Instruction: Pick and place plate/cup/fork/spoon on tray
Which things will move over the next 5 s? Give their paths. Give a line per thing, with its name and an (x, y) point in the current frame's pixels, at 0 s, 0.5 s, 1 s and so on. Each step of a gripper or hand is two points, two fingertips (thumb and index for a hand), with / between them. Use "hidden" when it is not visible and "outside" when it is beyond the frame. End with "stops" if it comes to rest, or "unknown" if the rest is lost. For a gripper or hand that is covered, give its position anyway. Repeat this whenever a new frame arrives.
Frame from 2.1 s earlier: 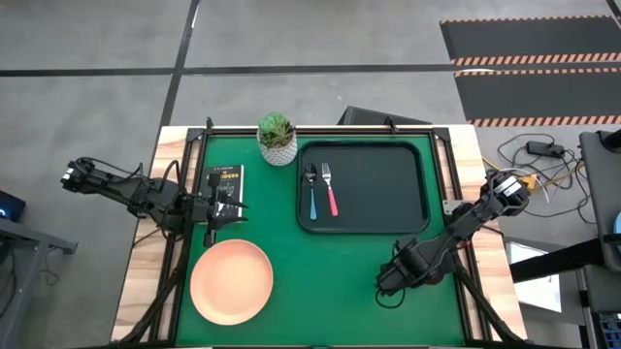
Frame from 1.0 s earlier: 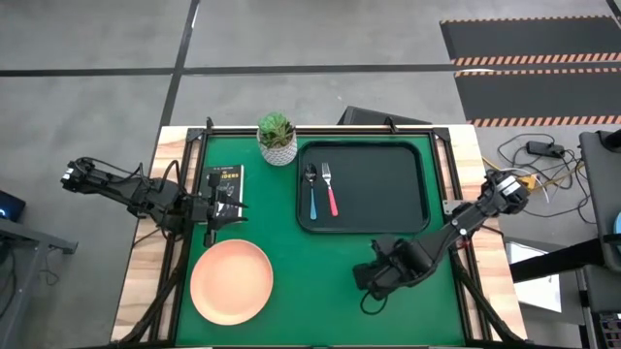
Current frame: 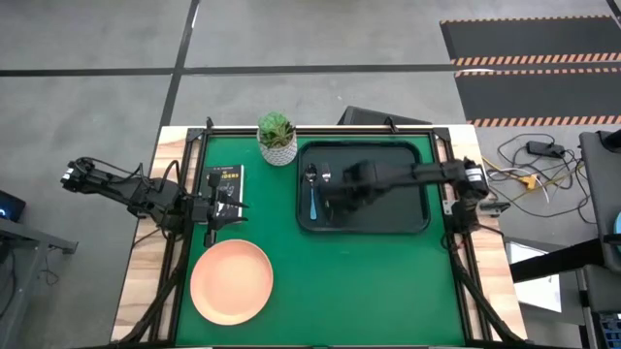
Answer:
left gripper: (249, 207)/(247, 219) (249, 207)/(247, 219) (249, 207)/(247, 219) (253, 209)/(251, 221) (256, 205)/(255, 217) (256, 205)/(255, 217) (256, 205)/(255, 217) (262, 210)/(260, 221) (265, 233)/(263, 243) (236, 270)/(228, 277) (213, 279)/(203, 285)
right gripper: (367, 178)/(368, 196) (385, 157)/(381, 140) (391, 160)/(392, 142) (393, 161)/(397, 142) (393, 160)/(398, 142) (391, 159)/(399, 138) (389, 159)/(401, 135) (376, 162)/(381, 138) (354, 188)/(355, 199) (326, 225)/(328, 238) (318, 244)/(318, 253)

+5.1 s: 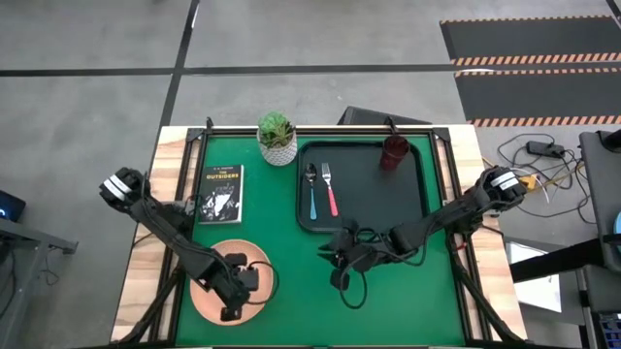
peach round plate: (231, 282) (231, 282) (239, 285) (242, 286) (243, 287) (244, 287) (244, 288) (249, 291) (261, 299) (285, 284) (311, 255)
left gripper: (210, 279)/(199, 285) (208, 277)/(201, 279) (214, 273)/(209, 274) (229, 270)/(225, 272) (245, 268)/(242, 271) (258, 266)/(256, 270) stops
right gripper: (317, 247)/(317, 255) (321, 254)/(321, 262) (324, 258)/(324, 266) (307, 258)/(308, 266) (284, 256)/(288, 265) (266, 255)/(272, 264) (268, 257)/(272, 263) (270, 258)/(273, 262) (273, 257)/(275, 261) (299, 242)/(301, 246) (330, 229)/(332, 232)
human hand: outside outside outside outside outside outside outside outside (39, 80)/(50, 84) (48, 129)/(58, 132) outside

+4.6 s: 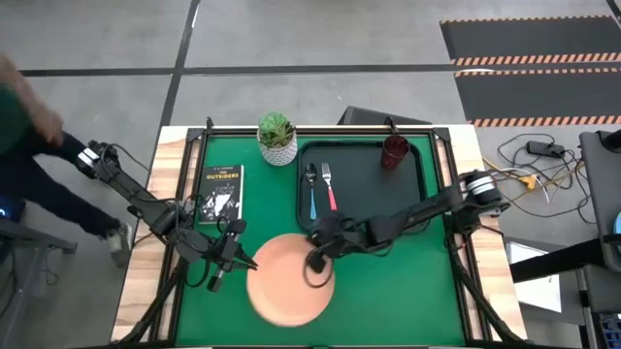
peach round plate: (290, 280) (316, 248) (343, 216) (364, 191) stops
left gripper: (258, 266)/(256, 269) (259, 264)/(257, 268) (260, 263)/(258, 267) (260, 262)/(259, 267) (260, 262)/(259, 267) (261, 260)/(260, 265) (262, 257)/(261, 262) (257, 243)/(256, 248) (251, 226)/(251, 230) (241, 207)/(241, 211) (241, 206)/(241, 209)
right gripper: (306, 238)/(308, 242) (336, 226)/(338, 230) (367, 214)/(369, 217) (392, 204)/(393, 208) (391, 204)/(393, 209) (386, 200)/(389, 210) (353, 199)/(351, 207) (353, 197)/(351, 204) (362, 195)/(362, 201) (380, 192)/(380, 197) (393, 190)/(393, 195)

